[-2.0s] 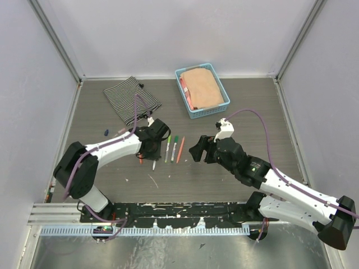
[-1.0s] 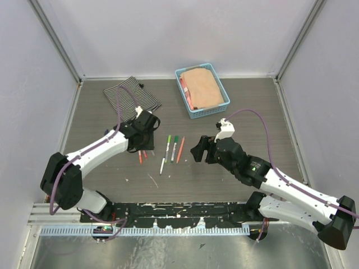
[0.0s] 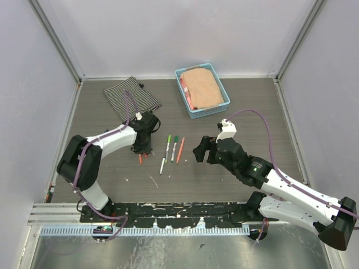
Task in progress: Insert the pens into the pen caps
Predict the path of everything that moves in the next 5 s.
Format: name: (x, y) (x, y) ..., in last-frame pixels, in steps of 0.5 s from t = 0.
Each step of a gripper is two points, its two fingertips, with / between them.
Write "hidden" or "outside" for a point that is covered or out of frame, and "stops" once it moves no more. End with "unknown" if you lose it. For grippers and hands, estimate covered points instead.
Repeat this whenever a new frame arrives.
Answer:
pink highlighter pen: (145, 149) (146, 149) (156, 143) (174, 138) (184, 139) (185, 140) (194, 142) (198, 144) (202, 146) (201, 148) (199, 148)
robot's left gripper: (143, 153)/(146, 153) (144, 153)/(146, 152) (144, 147)/(145, 147) (174, 147)/(175, 147) (180, 147)/(180, 148) (180, 148)/(182, 149) (168, 141)/(176, 145) (126, 128)/(139, 128) (112, 128)/(125, 129) (115, 125)/(125, 126) (116, 130)/(124, 131)
robot's right gripper: (194, 150)/(210, 149) (194, 150)/(210, 149) (197, 146)/(213, 146) (190, 135)/(202, 137) (182, 139)/(189, 140) (181, 140)/(182, 140) (192, 141)/(193, 141) (201, 144)/(203, 144) (201, 145)/(203, 145) (199, 147)/(201, 147) (196, 147)/(198, 147)

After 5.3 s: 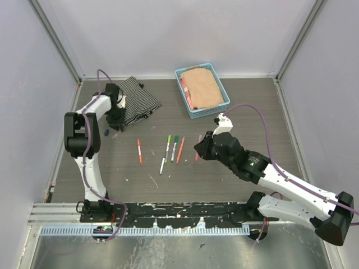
pink highlighter pen: (198, 148) (200, 147) (203, 146) (206, 145) (209, 146) (212, 147) stops
translucent pink pen cap: (121, 131) hidden hidden (158, 145) stops
robot's left gripper: (119, 130)/(122, 130) (131, 130)/(132, 130) (156, 143)/(157, 143) (156, 144)/(161, 146) (134, 127)/(140, 127) (102, 128)/(111, 125) (108, 129)/(116, 127) (112, 135)/(119, 133) (115, 137)/(116, 137) (129, 133)/(130, 133) (152, 135)/(153, 135)
robot's right gripper: (196, 147)/(198, 147) (197, 145)/(199, 146) (201, 145)/(203, 145) (204, 144)/(206, 144) (206, 145)/(208, 145) (210, 146)/(212, 146) stops

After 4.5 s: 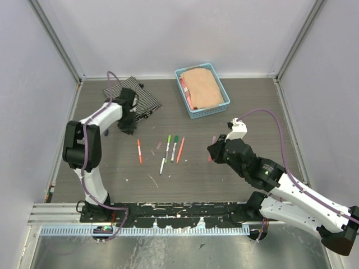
pink highlighter pen: (211, 149) (211, 149) (211, 149) (212, 150) (212, 150) (212, 149) (212, 148) (211, 148) (211, 148) (207, 144) (197, 133)
dark blue pen cap: (106, 132) hidden hidden (106, 132) (106, 132) (110, 133) (120, 132) (131, 136) (140, 140) (146, 143) (146, 143)
robot's left gripper: (130, 133)/(131, 133) (152, 135)/(153, 135) (149, 135)/(155, 136) (104, 128)/(113, 125) (101, 132)/(110, 130) (105, 132)/(108, 131) (120, 131)/(121, 130) (152, 138)/(154, 138) (146, 141)/(150, 141) (149, 138)/(154, 138) (158, 134)/(164, 135)
robot's right gripper: (209, 147)/(211, 147) (209, 148)/(211, 148) (209, 148)/(211, 148) (210, 149)/(213, 149) (210, 149)/(212, 149) (210, 148)/(212, 148) (210, 147)/(212, 147) (208, 147)/(211, 147) (208, 147)/(210, 147) (205, 144)/(207, 143) (194, 131)/(196, 130)

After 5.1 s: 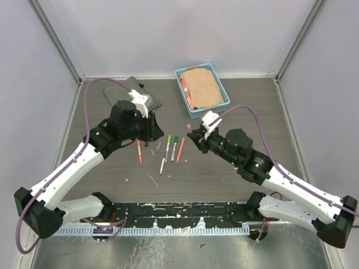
pink highlighter pen: (192, 133) hidden hidden hidden (171, 136) (172, 130) (174, 123) (176, 115) (178, 116) (179, 121) (177, 125)
robot's left gripper: (157, 132)/(163, 133) (160, 132)/(168, 137) (165, 136)/(172, 141) (174, 141)/(175, 142) (169, 136)/(170, 137) (167, 124)/(168, 125) (167, 112)/(168, 113) (170, 113)/(171, 114) (169, 115)/(173, 119) (157, 120)/(167, 129) (159, 130)/(167, 138)
robot's right gripper: (188, 133)/(190, 131) (175, 144)/(176, 142) (172, 148)/(173, 145) (174, 146)/(174, 144) (177, 145)/(183, 132) (185, 119)/(196, 122) (184, 110)/(187, 122) (178, 111)/(178, 118) (178, 113)/(178, 114) (184, 116)/(185, 116) (175, 124)/(177, 124)

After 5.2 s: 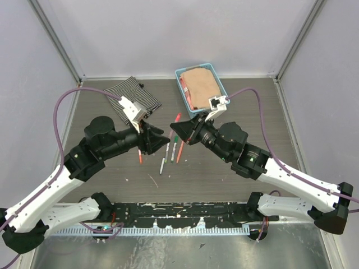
pink highlighter pen: (174, 126) (171, 128) (170, 129) (157, 128) (141, 126) (128, 131) (125, 137) stops
robot's left gripper: (164, 132)/(170, 139) (170, 134)/(172, 136) (170, 134)/(171, 135) (161, 134)/(162, 135) (139, 130)/(140, 131) (128, 135)/(130, 136) (126, 141)/(127, 142) stops
robot's right gripper: (172, 124)/(173, 124) (167, 127)/(168, 127) (166, 127)/(168, 127) (171, 129)/(184, 126) (179, 137)/(194, 134) (161, 137)/(174, 136) (151, 133)/(163, 136) (153, 136)/(163, 139) (154, 142)/(162, 145) (158, 144)/(162, 145) (158, 144)/(160, 144)

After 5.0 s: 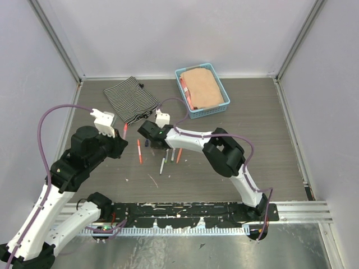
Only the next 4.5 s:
robot's right gripper: (158, 144)/(160, 144) (169, 141)/(172, 140) (188, 169)/(191, 167) (184, 174)/(190, 169) (183, 162)/(195, 162) (176, 166)/(191, 169) (182, 167)/(197, 170) (184, 169)/(194, 171) (187, 171)/(195, 170) (184, 179)/(188, 172)

